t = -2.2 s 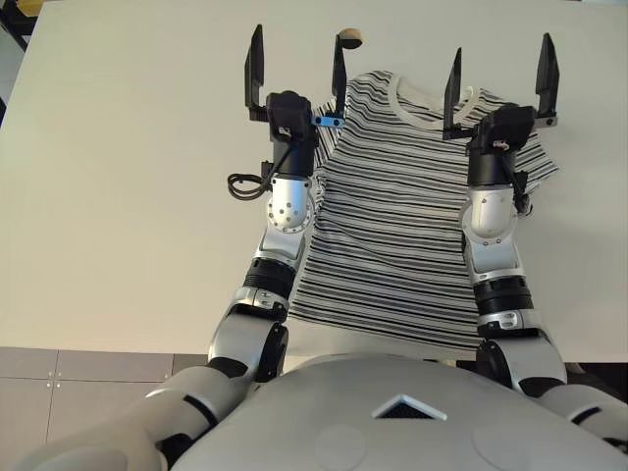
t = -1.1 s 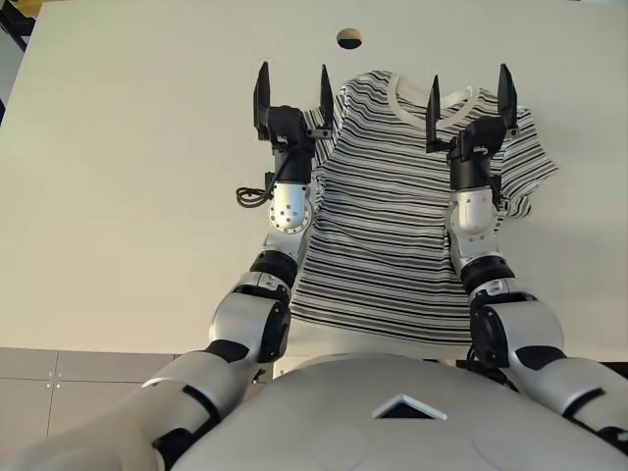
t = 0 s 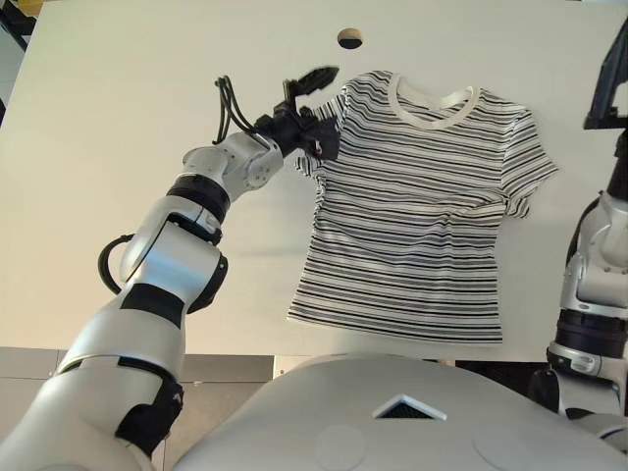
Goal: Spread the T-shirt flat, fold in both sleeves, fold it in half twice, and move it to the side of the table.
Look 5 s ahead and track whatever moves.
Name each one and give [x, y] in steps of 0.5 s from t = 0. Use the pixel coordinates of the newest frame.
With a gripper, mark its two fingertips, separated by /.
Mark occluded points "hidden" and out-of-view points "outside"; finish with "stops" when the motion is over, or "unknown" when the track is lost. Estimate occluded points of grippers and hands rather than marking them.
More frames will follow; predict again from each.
black-and-white striped T-shirt: [413, 203] [391, 200] [381, 199] [379, 207] [377, 216] [376, 219] stops
left gripper: [339, 68]/[337, 118] [303, 91]/[299, 135] [260, 86]/[271, 131] [235, 77]/[249, 122] [210, 68]/[227, 113] [229, 77]/[239, 125] [277, 96]/[272, 150] [272, 114]/[269, 144] [267, 128]/[265, 137] [290, 122]/[288, 130] [321, 117]/[319, 124]
right gripper: [626, 20]/[626, 29] [522, 70]/[626, 64] [413, 253]/[440, 203] [416, 257]/[450, 201] [419, 261]/[461, 199] [417, 256]/[463, 192] [412, 243]/[459, 182] [409, 245]/[456, 184] [407, 246]/[453, 185] [407, 240]/[454, 179] [406, 234]/[454, 176]

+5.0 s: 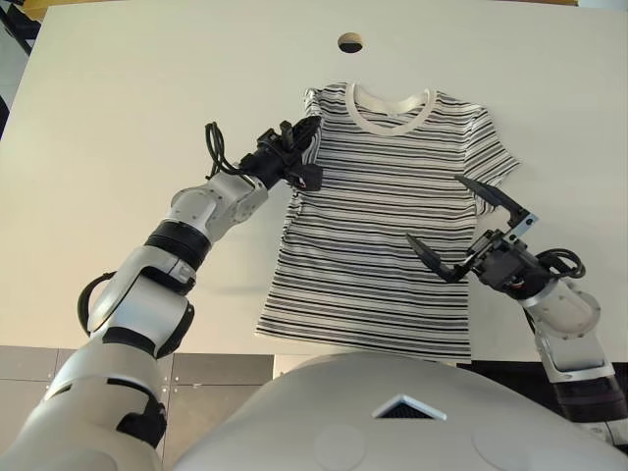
left gripper: [321, 117]/[319, 124] [325, 93]/[332, 113] [329, 69]/[345, 102] [308, 39]/[335, 78] [299, 36]/[328, 74] [301, 41]/[329, 79] [305, 47]/[332, 85] [310, 50]/[337, 89] [310, 55]/[336, 93] [312, 63]/[338, 100] [314, 72]/[339, 106]
right gripper: [406, 234]/[454, 176] [468, 191]/[512, 136] [530, 149]/[570, 96] [521, 160]/[543, 107] [505, 174]/[525, 122] [505, 171]/[515, 132] [507, 164]/[508, 142] [512, 153]/[513, 144] [506, 153]/[507, 145] [468, 146]/[469, 139] [431, 139]/[432, 132]

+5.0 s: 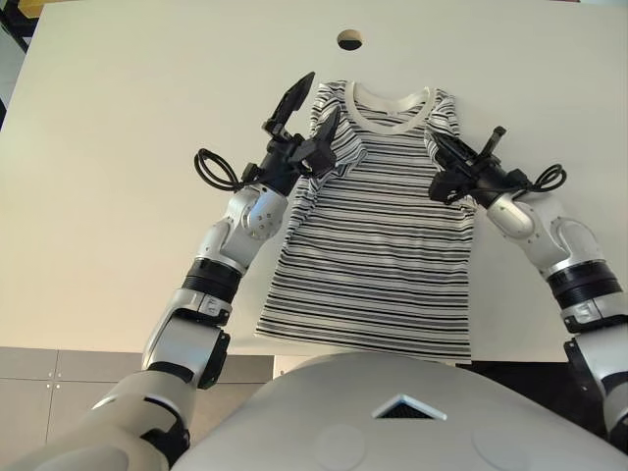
black-and-white striped T-shirt: [376, 224] [380, 226] [385, 228] [389, 230] [389, 230] [389, 230] [389, 230] [391, 230] [391, 224] [392, 193] [393, 160]
left gripper: [314, 72]/[339, 106] [289, 51]/[316, 87] [264, 30]/[293, 67] [248, 35]/[276, 73] [271, 144]/[279, 181] [294, 253]/[283, 288] [307, 303]/[290, 333] [313, 317]/[299, 336] [314, 315]/[310, 321] [323, 228]/[322, 235] [311, 118]/[314, 125]
right gripper: [431, 139]/[432, 132] [435, 208]/[436, 194] [439, 277]/[441, 256] [446, 334]/[447, 305] [462, 339]/[461, 307] [477, 343]/[474, 308] [478, 341]/[474, 315] [471, 336]/[465, 326] [471, 321]/[468, 314] [477, 243]/[479, 233] [475, 126]/[480, 118]

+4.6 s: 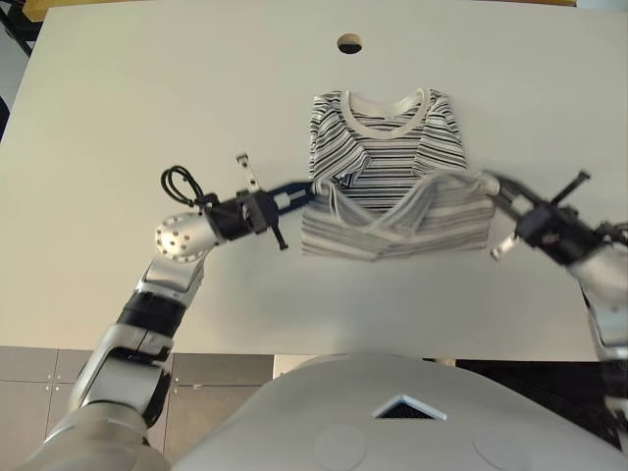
black-and-white striped T-shirt: [392, 180] [393, 155] [391, 149] [391, 155] [393, 205] [381, 238] [374, 236] [403, 198] [408, 186] [406, 186] [415, 209]
left gripper: [318, 183]/[319, 190] [310, 102]/[313, 109] [287, 77]/[303, 96] [210, 37]/[254, 50] [179, 21]/[234, 33] [161, 21]/[219, 33] [200, 30]/[254, 47] [234, 33]/[282, 58] [253, 42]/[296, 73] [270, 55]/[308, 89] [280, 149]/[298, 183]
right gripper: [480, 183]/[484, 173] [473, 112]/[479, 105] [470, 82]/[494, 62] [460, 165]/[480, 133] [417, 260]/[421, 230] [360, 305]/[355, 273] [378, 207]/[381, 169] [425, 151]/[442, 115] [432, 185]/[449, 151] [435, 236]/[448, 205] [473, 261]/[489, 229]

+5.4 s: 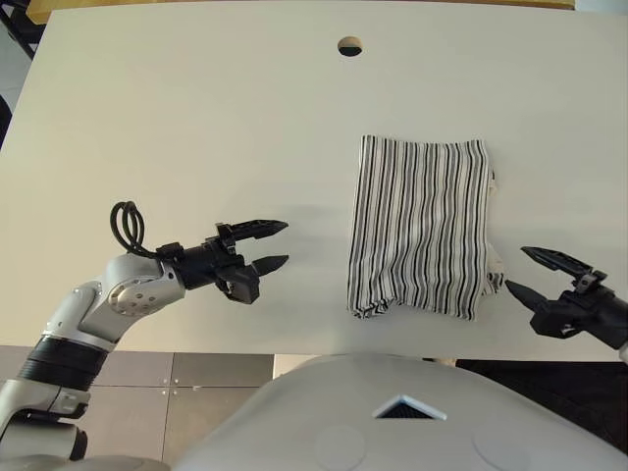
black-and-white striped T-shirt: [422, 227] [422, 227] [422, 227] [422, 227] [412, 233] [402, 239] [407, 207] [408, 192] [407, 187] [409, 169] [412, 142]
left gripper: [289, 225]/[289, 257] [317, 245]/[314, 273] [346, 266]/[339, 289] [375, 287]/[363, 305] [360, 285]/[351, 299] [344, 284]/[338, 293] [348, 201]/[347, 209] [329, 153]/[341, 172] [256, 112]/[297, 133] [182, 76]/[254, 90] [197, 69]/[272, 83]
right gripper: [504, 281]/[521, 248] [495, 283]/[504, 256] [486, 285]/[487, 264] [477, 287]/[470, 272] [473, 289]/[466, 275] [469, 290]/[461, 279] [471, 206]/[472, 196] [471, 140]/[487, 124] [433, 138]/[456, 115] [387, 162]/[405, 140] [399, 125]/[420, 112]

